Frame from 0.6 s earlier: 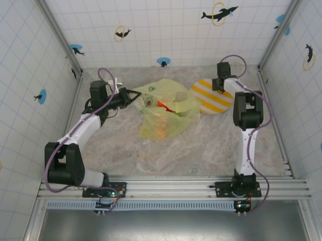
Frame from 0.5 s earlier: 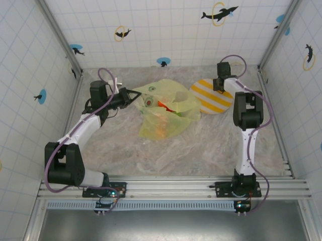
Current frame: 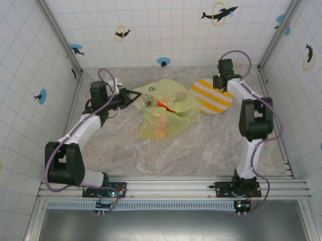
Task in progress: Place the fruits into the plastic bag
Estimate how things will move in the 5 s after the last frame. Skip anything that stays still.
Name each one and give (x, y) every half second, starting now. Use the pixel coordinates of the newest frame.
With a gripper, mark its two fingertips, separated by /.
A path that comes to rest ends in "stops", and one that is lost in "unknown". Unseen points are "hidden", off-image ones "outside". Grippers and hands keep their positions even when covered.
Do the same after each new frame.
red apple: hidden hidden hidden (159, 108) (161, 110) (164, 110) (167, 109) (170, 109) stops
robot's right gripper: (217, 82)/(227, 81) (183, 89)/(193, 84) (151, 106)/(157, 98) (154, 113)/(161, 106) (157, 118)/(163, 113) (150, 123)/(156, 116) (155, 116)/(165, 109) (163, 117)/(172, 109) (181, 115)/(189, 106) (195, 115)/(206, 118) (192, 120)/(196, 122)

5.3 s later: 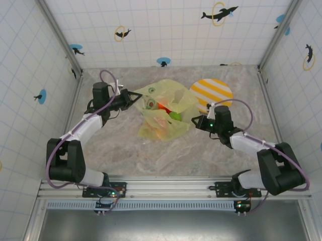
yellow-green plastic bag: (166, 108) (163, 105) (159, 105) (158, 103) (160, 104) (163, 105) stops
red apple: (170, 108) (171, 103) (168, 102) (166, 98) (168, 98) (170, 100) (171, 101) hidden hidden hidden hidden
robot's left gripper: (141, 95)/(141, 95) (137, 91)/(137, 91) (134, 94)/(134, 94) (134, 97)/(134, 97) (134, 98)/(135, 97) (122, 93)/(129, 87) (97, 110)/(111, 100) (89, 128)/(104, 119) (91, 130)/(108, 125) (95, 127)/(112, 124) (95, 127)/(112, 124)
robot's right gripper: (192, 119)/(192, 119) (178, 100)/(178, 100) (177, 95)/(178, 95) (174, 87)/(174, 87) (177, 95)/(180, 94) (193, 86)/(203, 85) (215, 95)/(235, 96) (226, 121)/(245, 124) (226, 126)/(244, 128) (226, 123)/(244, 127) (226, 123)/(243, 126)

